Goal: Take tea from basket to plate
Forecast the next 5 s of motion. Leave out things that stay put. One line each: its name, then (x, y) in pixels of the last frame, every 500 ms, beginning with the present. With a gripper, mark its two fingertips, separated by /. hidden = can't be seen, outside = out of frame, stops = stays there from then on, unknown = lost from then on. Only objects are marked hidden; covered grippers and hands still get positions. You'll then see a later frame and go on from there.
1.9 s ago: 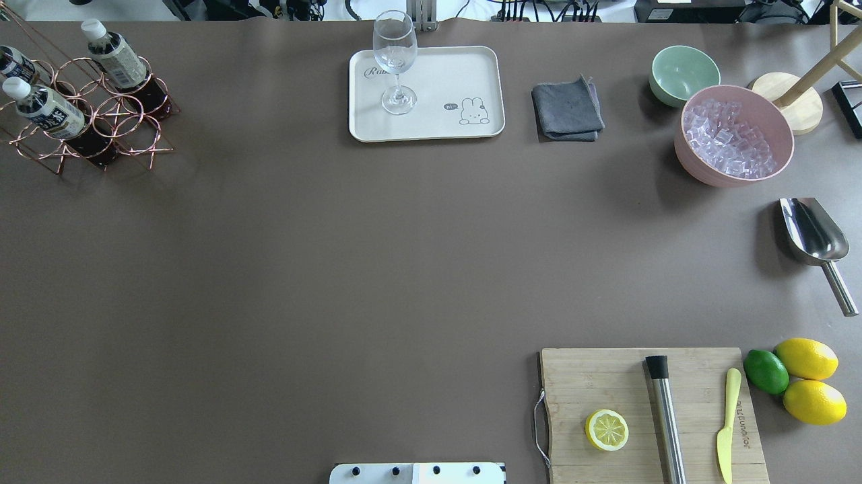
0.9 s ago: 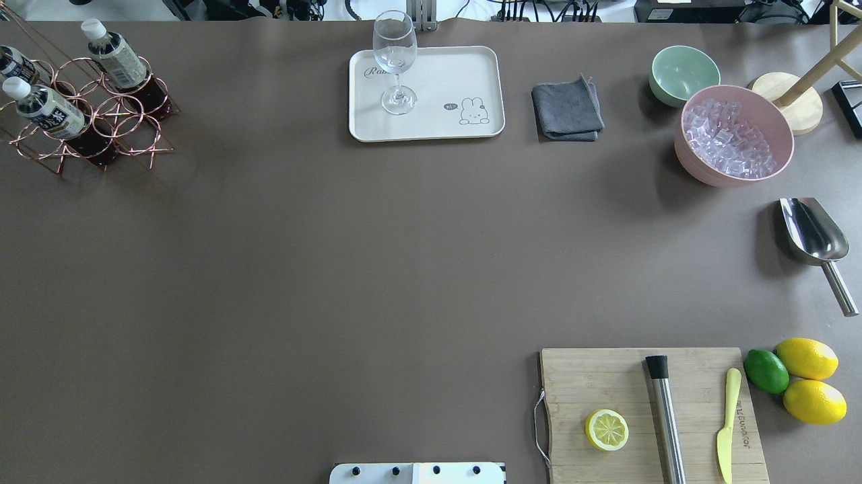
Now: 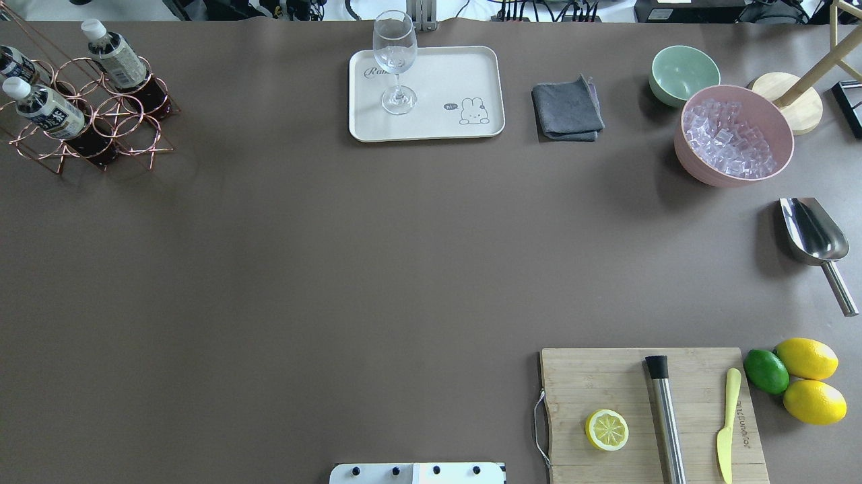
copper wire basket: (86, 108) (85, 108) (91, 114) (178, 163) (264, 212) (305, 225) (420, 306) (426, 306) (431, 306) stops
white-capped tea bottle: (128, 71) (127, 72) (135, 80) (224, 121) (314, 163) (356, 177) (477, 272) (482, 271) (488, 271) stops
white-capped tea bottle: (63, 122) (62, 123) (66, 129) (161, 179) (256, 230) (300, 243) (418, 331) (422, 331) (427, 331) stops
white-capped tea bottle: (36, 82) (35, 82) (38, 88) (115, 140) (192, 192) (236, 204) (361, 276) (366, 276) (371, 277) stops
robot's left gripper: outside outside outside (69, 82)/(69, 65) (213, 140)/(212, 123) (359, 209)/(358, 192) (428, 260)/(427, 242) (436, 269)/(435, 251) (433, 268)/(432, 250) stops
robot's right gripper: outside outside outside outside outside outside outside outside outside outside (831, 221)/(853, 193)

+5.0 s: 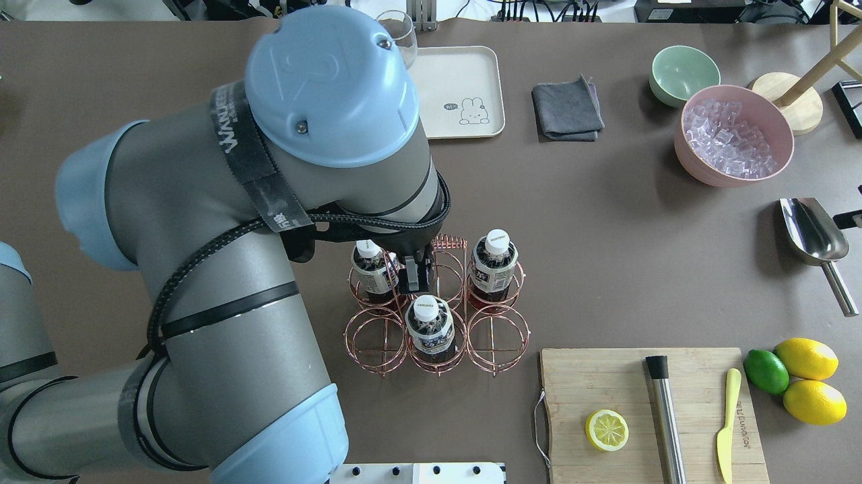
white-capped tea bottle: (493, 270) (493, 270) (493, 270) (493, 270) (494, 270) (494, 272) (494, 272) (494, 275) (494, 276) (496, 270) (499, 235)
robot's right gripper: (831, 221)/(852, 193) (746, 213)/(747, 168) (633, 212)/(627, 156) (577, 250)/(568, 191) (538, 284)/(529, 223) (521, 286)/(515, 225) (501, 270)/(499, 211) (490, 279)/(489, 227) (489, 270)/(488, 246) (490, 261)/(489, 239) (494, 217)/(494, 194)

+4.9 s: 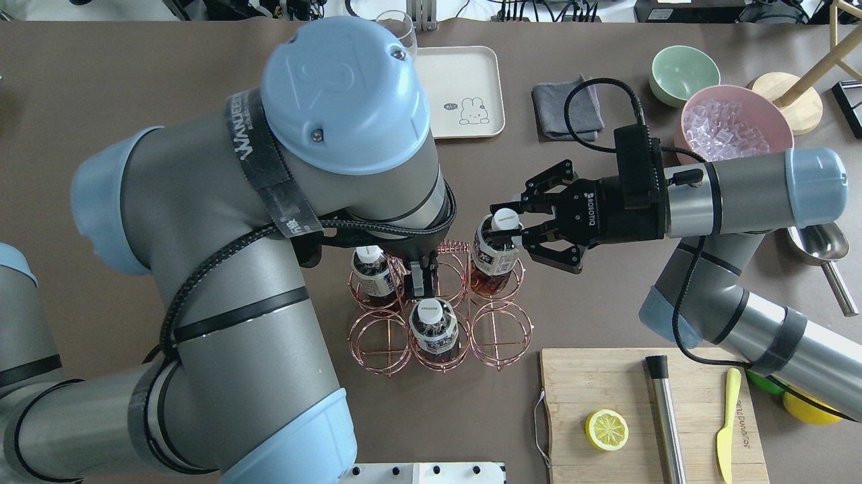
copper wire basket: (440, 305) (442, 304) (442, 304) (432, 286) (390, 234) (307, 207) (195, 149) (123, 125) (101, 110) (78, 94) (73, 90)
white-capped tea bottle: (496, 253) (508, 184) (522, 133) (524, 87) (500, 55) (487, 47) (470, 59) (464, 70) stops
white-capped tea bottle: (435, 331) (436, 330) (436, 329) (427, 311) (384, 257) (297, 224) (181, 165) (105, 136) (76, 120) (46, 104) (40, 99)
white-capped tea bottle: (377, 280) (377, 280) (377, 280) (368, 261) (328, 205) (252, 172) (141, 114) (68, 89) (48, 77) (28, 66) (24, 62)
robot's left gripper: (433, 270)/(432, 252) (432, 270)/(431, 252) (432, 270)/(431, 252) (415, 243)/(414, 225) (357, 177)/(357, 160) (250, 131)/(252, 114) (107, 78)/(110, 63) (23, 29)/(25, 15) outside outside outside
robot's right gripper: (491, 235)/(491, 212) (513, 134)/(516, 109) (532, 66)/(538, 44) (511, 21)/(522, 5) (492, 9)/outside (478, 2)/outside (461, 17)/(476, 9) (456, 31)/(471, 23) (451, 31)/(481, 13) (465, 18)/outside (508, 60)/(547, 31)

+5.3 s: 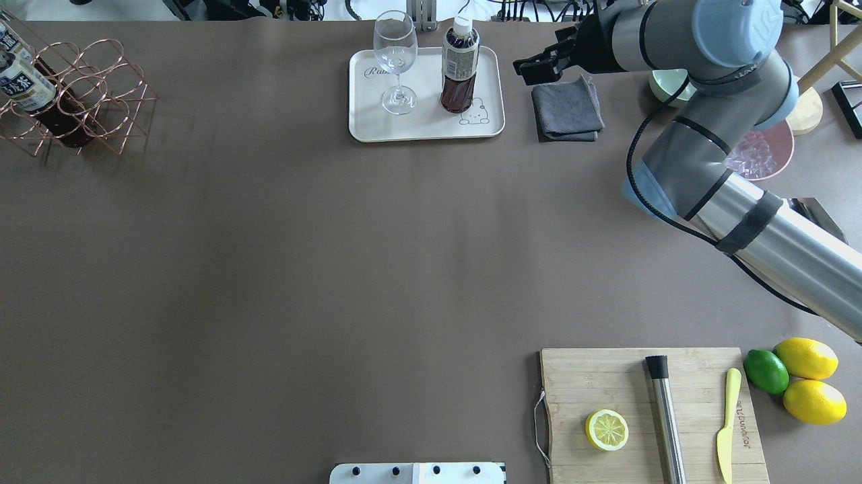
robot's right gripper: (548, 92)/(587, 67) (651, 148)/(691, 140) (781, 177)/(826, 187) (847, 227)/outside outside outside outside outside outside stops

